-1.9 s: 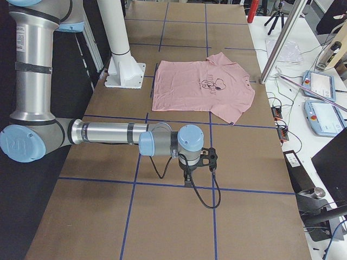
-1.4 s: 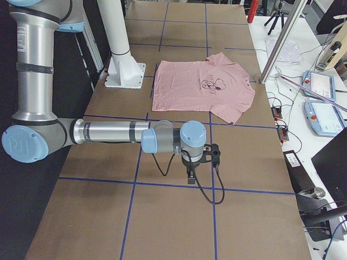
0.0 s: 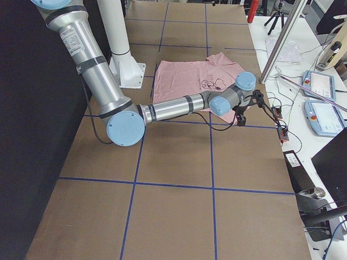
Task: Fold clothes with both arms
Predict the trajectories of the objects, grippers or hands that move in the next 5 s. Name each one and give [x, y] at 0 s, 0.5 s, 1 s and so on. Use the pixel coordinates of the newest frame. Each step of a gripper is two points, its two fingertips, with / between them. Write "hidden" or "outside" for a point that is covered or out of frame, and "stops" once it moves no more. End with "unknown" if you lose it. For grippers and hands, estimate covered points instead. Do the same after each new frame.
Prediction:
robot's right gripper: [234, 111]/[239, 125] [230, 114]/[234, 126] [228, 117]/[232, 128] [230, 118]/[233, 128] [230, 119]/[234, 129] [231, 122]/[233, 127] [233, 121]/[233, 121] [237, 103]/[237, 104] [232, 88]/[232, 89] [228, 80]/[229, 84] [227, 78]/[231, 87]

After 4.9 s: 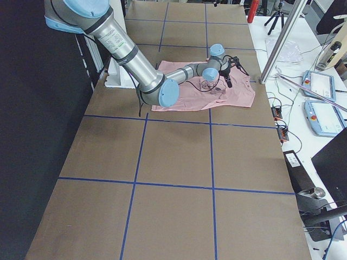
robot's left gripper: [218, 5]/[216, 8] [219, 4]/[216, 7] [218, 4]/[216, 7] [218, 3]/[215, 7] [218, 3]/[215, 7] [218, 3]/[215, 7] [218, 3]/[215, 7] [218, 3]/[215, 6] [218, 3]/[216, 6] [216, 13]/[215, 16] [218, 21]/[217, 25]
robot's right gripper: [227, 78]/[230, 87] [229, 83]/[232, 93] [228, 89]/[230, 99] [226, 95]/[228, 102] [225, 97]/[227, 102] [226, 97]/[226, 97] [222, 92]/[222, 92] [214, 90]/[215, 92] [211, 85]/[214, 94] [213, 80]/[215, 91] [214, 85]/[216, 96]

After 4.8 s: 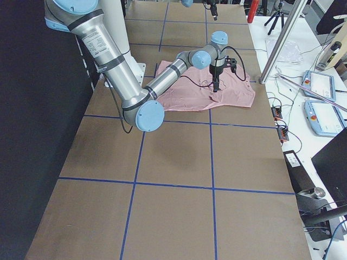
robot's left gripper: [217, 18]/[216, 22] [220, 24]/[219, 29] [222, 32]/[221, 37] [220, 38]/[220, 43] [219, 44]/[219, 50] [220, 49]/[221, 56] [220, 51]/[221, 57] [221, 52]/[221, 58] [221, 53]/[221, 57] [221, 56]/[221, 56] [221, 54]/[221, 54]
robot's right gripper: [214, 81]/[215, 92] [213, 90]/[216, 101] [211, 99]/[215, 110] [211, 107]/[216, 120] [211, 110]/[216, 123] [212, 109]/[216, 123] stops

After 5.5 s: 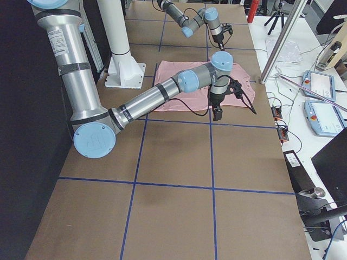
robot's left gripper: [223, 55]/[223, 55] [226, 66]/[226, 66] [222, 72]/[222, 72] [221, 72]/[223, 75] [217, 63]/[221, 67] [203, 45]/[205, 49] [186, 47]/[187, 52] [177, 50]/[178, 55] [176, 46]/[176, 52] stops
robot's right gripper: [211, 106]/[215, 120] [211, 104]/[215, 119] [210, 104]/[214, 118] [210, 104]/[214, 118] [211, 103]/[215, 117] [209, 104]/[213, 118] [205, 105]/[207, 119] [193, 95]/[193, 107] [180, 91]/[178, 102] [168, 97]/[165, 108] [160, 101]/[157, 111]

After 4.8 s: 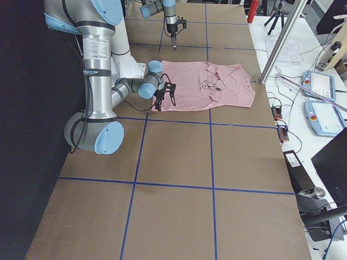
robot's left gripper: [175, 46]/[175, 51] [175, 46]/[175, 51] [175, 46]/[175, 51] [175, 46]/[175, 51] [175, 46]/[175, 51] [175, 46]/[175, 51] [175, 46]/[175, 51] [174, 47]/[174, 52] [163, 53]/[164, 59] [161, 60]/[163, 66] [161, 62]/[162, 68]
robot's right gripper: [163, 100]/[160, 111] [158, 101]/[155, 111] [157, 103]/[154, 113] [156, 104]/[153, 113] [155, 106]/[153, 113] [155, 106]/[153, 111] [155, 108]/[154, 109] [155, 106]/[155, 106] [156, 102]/[156, 102] [157, 99]/[157, 99] [158, 97]/[158, 97]

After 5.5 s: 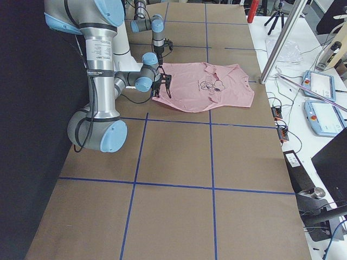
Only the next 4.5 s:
pink cartoon T-shirt: [202, 87] [202, 86] [201, 85] [199, 84] [195, 81] [192, 80] [194, 80] [199, 81] [204, 81] [208, 81]
robot's left gripper: [159, 62]/[160, 68] [159, 65]/[160, 67] [159, 63]/[159, 63] [158, 56]/[158, 57] [154, 51]/[154, 51] [151, 48]/[151, 48] [166, 46]/[166, 47] [186, 45]/[186, 45] [205, 49]/[205, 49] [212, 53]/[212, 53]
robot's right gripper: [158, 97]/[158, 97] [158, 97]/[158, 97] [158, 95]/[158, 96] [154, 89]/[154, 89] [146, 81]/[146, 81] [146, 77]/[146, 77] [165, 76]/[165, 77] [190, 79]/[190, 79] [208, 87]/[208, 87] [222, 96]/[222, 97]

